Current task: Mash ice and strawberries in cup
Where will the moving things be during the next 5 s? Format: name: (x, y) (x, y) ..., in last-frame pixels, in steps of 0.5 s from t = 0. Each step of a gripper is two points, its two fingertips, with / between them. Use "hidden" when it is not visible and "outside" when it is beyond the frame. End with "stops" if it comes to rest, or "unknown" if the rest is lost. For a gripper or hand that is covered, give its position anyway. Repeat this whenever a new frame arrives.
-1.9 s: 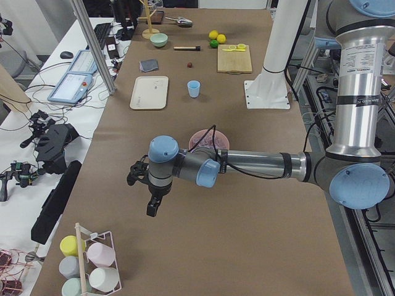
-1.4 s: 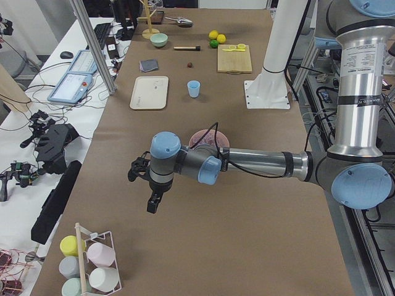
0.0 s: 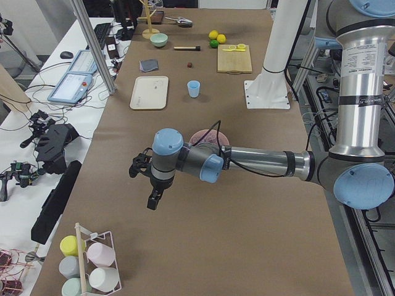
robot's left gripper: (154, 207)/(164, 188) (156, 203)/(166, 184) (158, 201)/(168, 182) (160, 185)/(169, 166) (165, 171)/(173, 154) (169, 164)/(177, 149) (184, 152)/(189, 137) (201, 146)/(206, 133) (206, 147)/(210, 136) (203, 148)/(208, 137) (202, 150)/(206, 140)

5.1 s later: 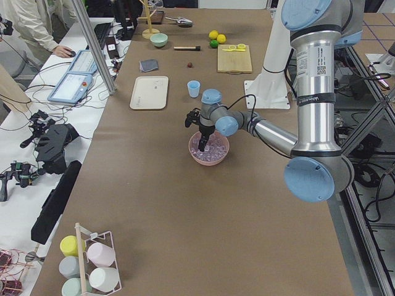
clear ice cube: (206, 150) (206, 150) (206, 150) (206, 150) (206, 150) (203, 135) (199, 117) (195, 99) (199, 92) (202, 89) (201, 84)
robot's left gripper: (202, 151)/(207, 141) (204, 152)/(208, 143) (207, 151)/(211, 143) (207, 152)/(211, 145) (208, 149)/(209, 146) (205, 146)/(206, 143) (197, 125)/(199, 121) (196, 99)/(197, 96) (199, 91)/(201, 88) (203, 88)/(205, 85) (203, 83)/(205, 80)

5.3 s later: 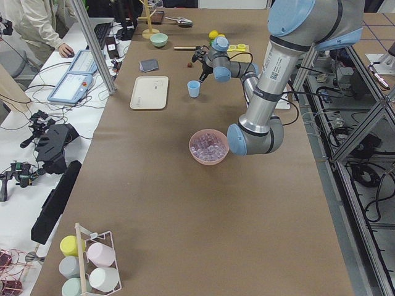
robot's left gripper: (201, 82)/(203, 80) (197, 84)/(198, 82) (195, 84)/(197, 81) (193, 84)/(195, 82) (192, 84)/(194, 82) (187, 85)/(194, 75) (182, 92)/(189, 81) (174, 112)/(182, 99) (173, 133)/(180, 119) (176, 141)/(184, 127) (176, 143)/(185, 130)

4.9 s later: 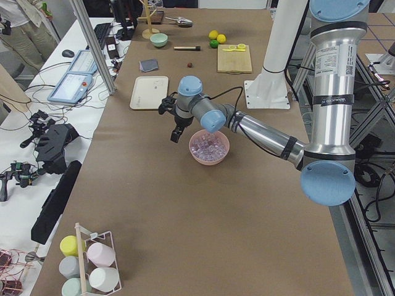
robot's left gripper: (176, 142)/(185, 128) (176, 146)/(185, 133) (173, 145)/(183, 132) (176, 147)/(183, 132) (181, 146)/(183, 131) (192, 146)/(193, 132) (198, 150)/(198, 138) (199, 152)/(199, 140) (199, 153)/(199, 143) stops
robot's right gripper: outside outside outside (195, 3)/outside (194, 7)/(196, 2) stops

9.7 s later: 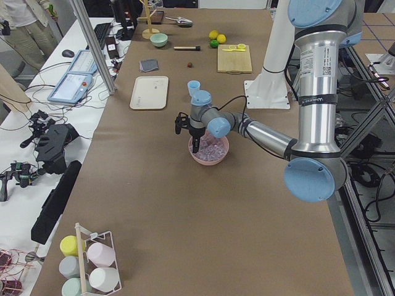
clear ice cube: (195, 153) (195, 150) (196, 148) (195, 135) (195, 111) (194, 88) (194, 81) (193, 82) hidden hidden hidden
robot's left gripper: (195, 153)/(195, 145) (195, 152)/(195, 147) (194, 150)/(194, 146) (195, 136)/(196, 132) (187, 103)/(188, 99) (191, 84)/(192, 80) (195, 80)/(197, 77) (192, 82)/(193, 79) (190, 84)/(192, 81) (190, 87)/(195, 78) (184, 96)/(189, 85)

